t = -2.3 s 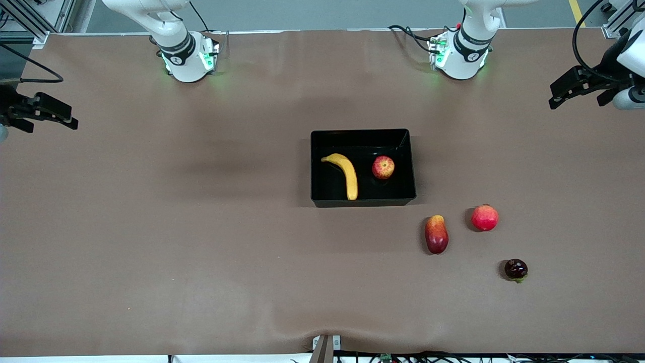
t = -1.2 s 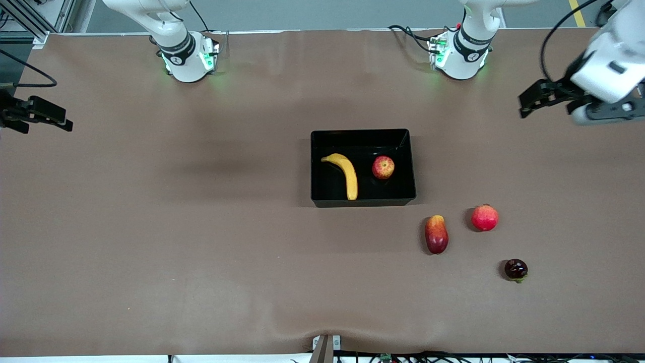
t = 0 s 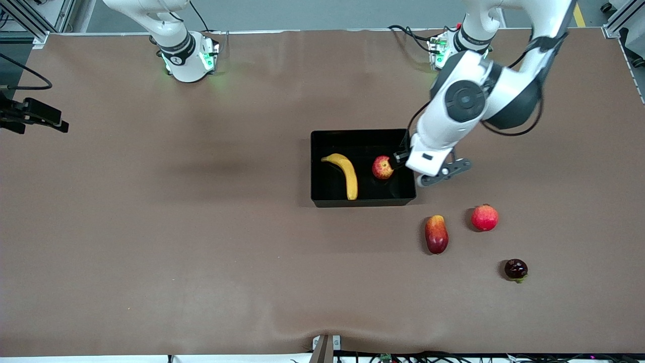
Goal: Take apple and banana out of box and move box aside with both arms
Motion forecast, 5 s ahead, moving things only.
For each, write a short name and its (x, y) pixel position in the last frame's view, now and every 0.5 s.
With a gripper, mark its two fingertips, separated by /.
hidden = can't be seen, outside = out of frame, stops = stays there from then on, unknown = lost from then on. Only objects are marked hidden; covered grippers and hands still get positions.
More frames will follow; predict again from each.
red-yellow apple: (383, 167) hidden hidden hidden hidden hidden hidden hidden (479, 199) (513, 201) (518, 212)
robot's left gripper: (397, 166)/(426, 155) (375, 169)/(401, 156) (372, 168)/(396, 155) (371, 172)/(393, 159) (370, 172)/(392, 159) (372, 170)/(389, 160) (375, 173)/(393, 162) (405, 184)/(426, 171) (468, 200)/(491, 190) (498, 203)/(521, 192) (507, 213)/(528, 204)
robot's right gripper: (26, 130)/(66, 129) (26, 130)/(66, 129) (26, 131)/(66, 130) (29, 133)/(69, 132) (30, 134)/(70, 133) (43, 141)/(81, 139) (61, 142)/(98, 138) (74, 137)/(110, 126) (82, 130)/(115, 115) (75, 147)/(112, 132) (87, 187)/(122, 174)

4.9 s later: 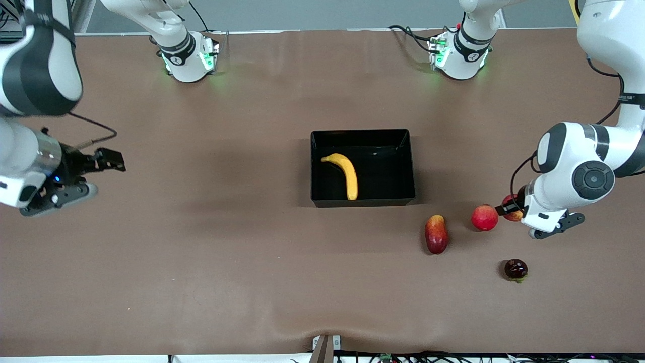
red-yellow apple: (515, 208) (525, 222) (525, 226) stops
robot's left gripper: (502, 210)/(524, 200) (514, 223)/(535, 215) (513, 227)/(534, 220) (511, 225)/(541, 218) (476, 208)/(508, 201) (416, 192)/(447, 183) (375, 176)/(405, 172) (350, 169)/(378, 168) (334, 173)/(359, 169) (328, 172)/(350, 169) (333, 173)/(344, 172)
robot's right gripper: (86, 182)/(122, 168) (66, 199)/(104, 186) (53, 198)/(91, 188) (68, 195)/(105, 188) (65, 193)/(102, 186) (65, 193)/(102, 185) (62, 191)/(98, 186) (61, 184)/(96, 184) (61, 184)/(96, 184) (67, 184)/(103, 183) (67, 184)/(103, 183)

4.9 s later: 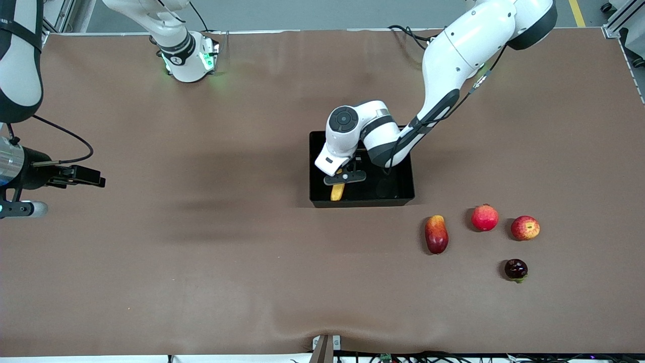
yellow banana: (338, 173) (337, 174) (338, 177) (347, 179) (357, 180) (407, 197) (456, 213) (480, 227) (467, 239) (461, 246) (464, 244)
robot's left gripper: (333, 173)/(344, 172) (332, 174)/(342, 173) (334, 175)/(345, 173) (335, 176)/(346, 175) (353, 179)/(366, 177) (406, 195)/(419, 192) (463, 215)/(477, 212) (481, 227)/(493, 228) (466, 243)/(478, 244) (462, 247)/(474, 248) (465, 242)/(476, 245)
robot's right gripper: (67, 184)/(102, 183) (74, 186)/(109, 185) (109, 190)/(143, 186) (159, 197)/(192, 188) (174, 203)/(207, 192) (180, 205)/(213, 193) (230, 206)/(261, 196) (269, 200)/(298, 194) (293, 190)/(321, 184) (298, 192)/(325, 188) (308, 189)/(318, 188)

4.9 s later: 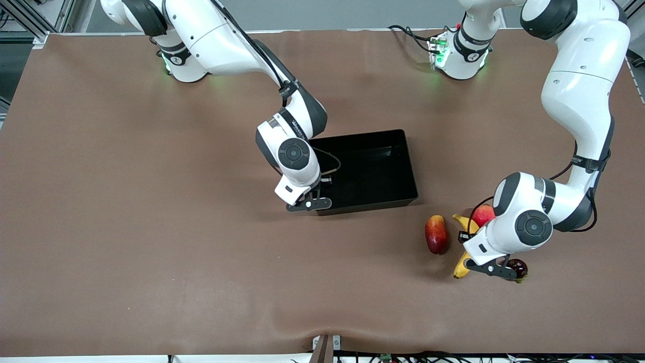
black box: (362, 171) (362, 171) (342, 181) (251, 202) (156, 212) (131, 206) stops
robot's left gripper: (466, 243)/(478, 246) (459, 244)/(470, 247) (454, 248)/(471, 254) (477, 255)/(511, 264) (521, 209)/(565, 213) (546, 170)/(592, 169) (553, 146)/(598, 143) (552, 130)/(595, 126) (555, 129)/(598, 125) (556, 129)/(599, 125) (570, 129)/(613, 123)
robot's right gripper: (304, 190)/(320, 189) (313, 188)/(314, 188) (290, 192)/(291, 192) (196, 213)/(197, 213) (106, 223)/(106, 223) (82, 218)/(83, 217) (90, 217)/(91, 217) (74, 221)/(92, 220) (37, 220)/(69, 217) (55, 181)/(92, 181) (44, 134)/(84, 133)

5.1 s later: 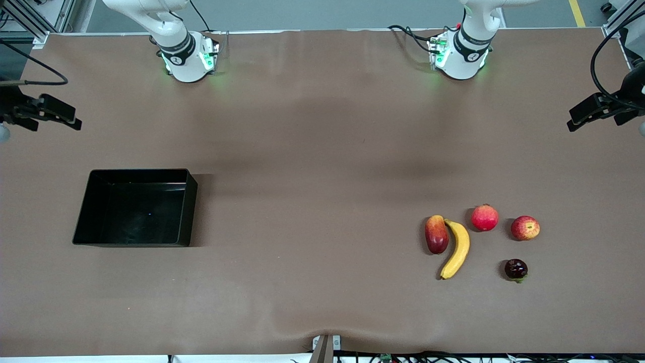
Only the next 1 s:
robot's right gripper: (39, 127)/(79, 126) (30, 122)/(70, 121) (23, 128)/(64, 129)

